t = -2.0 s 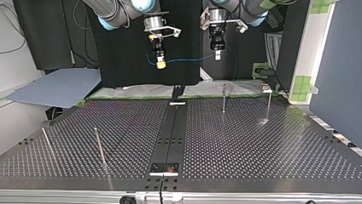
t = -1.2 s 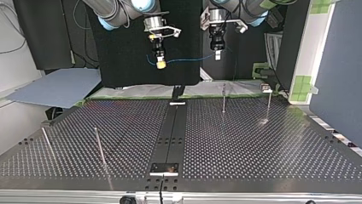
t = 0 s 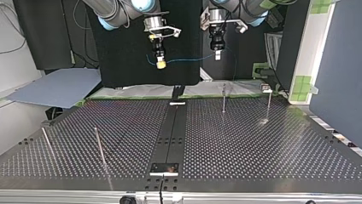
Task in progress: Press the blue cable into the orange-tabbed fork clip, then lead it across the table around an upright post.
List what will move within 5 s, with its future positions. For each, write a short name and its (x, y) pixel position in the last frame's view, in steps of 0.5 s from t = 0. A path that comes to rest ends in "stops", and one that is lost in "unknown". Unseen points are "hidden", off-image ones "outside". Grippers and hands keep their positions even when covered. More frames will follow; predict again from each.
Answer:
blue cable: (206, 57) (206, 57) (206, 56) (206, 54) (208, 53) (210, 52) (213, 58) (216, 66) (219, 72) (220, 77) (217, 79)
robot's left gripper: (218, 59) (218, 59) (218, 55) (219, 54) (219, 54) (220, 54) (230, 48) (232, 68) (243, 75) (249, 83) (243, 87)
robot's right gripper: (162, 65) (162, 65) (162, 65) (162, 65) (171, 60) (168, 54) (170, 68) (170, 71) (172, 78) (170, 84) (169, 88)

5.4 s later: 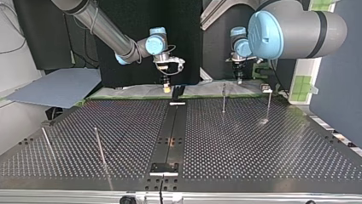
blue cable: (215, 81) (215, 82) (214, 81) (213, 83) (213, 86) (212, 90) (211, 92) (211, 91) stops
robot's left gripper: (240, 83) (240, 86) (239, 81) (239, 84) (238, 91) (238, 94) (239, 98) (238, 96) (234, 91) (233, 82) (233, 80)
robot's right gripper: (168, 89) (167, 89) (166, 89) (165, 90) (165, 91) (162, 91) (161, 97) stops

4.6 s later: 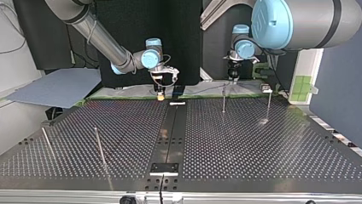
robot's left gripper: (233, 82) (233, 78) (228, 78) (232, 84) (233, 80) (233, 80) (232, 80) (230, 80) (226, 81) (219, 85) (217, 89)

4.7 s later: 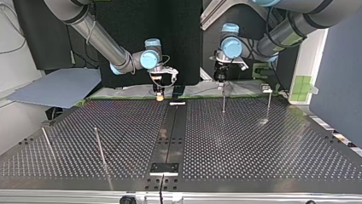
blue cable: (209, 90) (209, 90) (209, 90) (209, 91) (209, 91) (208, 92) (206, 96) (200, 103) (195, 107) (190, 115) (186, 125)
robot's left gripper: (219, 87) (214, 89) (214, 94) (215, 94) (216, 94) (216, 94) (213, 98) (207, 106) (201, 109) (196, 121) (193, 129)
robot's right gripper: (161, 96) (161, 96) (162, 96) (161, 96) (161, 96) (161, 96) (157, 102) (153, 112) (142, 125) (136, 130) (134, 135)

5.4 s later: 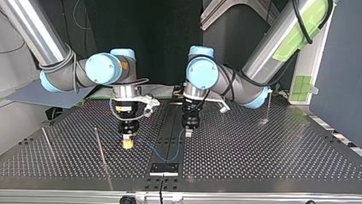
blue cable: (182, 132) (171, 142) (161, 148) (152, 151) (142, 150) (137, 143) (135, 134) (137, 132) (140, 131) stops
robot's left gripper: (189, 136) (179, 146) (168, 157) (156, 161) (145, 156) (137, 149) (137, 138) (138, 137) (142, 138) (145, 139) (147, 140)
robot's right gripper: (130, 142) (114, 152) (94, 156) (79, 157) (66, 157) (58, 154) (59, 146) (67, 135) (78, 127) (86, 119) (87, 115)

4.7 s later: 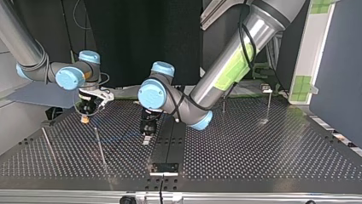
blue cable: (143, 132) (142, 133) (141, 134) (141, 136) (140, 137) (139, 138) (138, 139) (137, 140) (135, 141) (132, 143) (130, 145)
robot's right gripper: (87, 117) (85, 114) (86, 110) (86, 106) (84, 104) (84, 101) (88, 98) (94, 93) (96, 91) (99, 85) (104, 79)

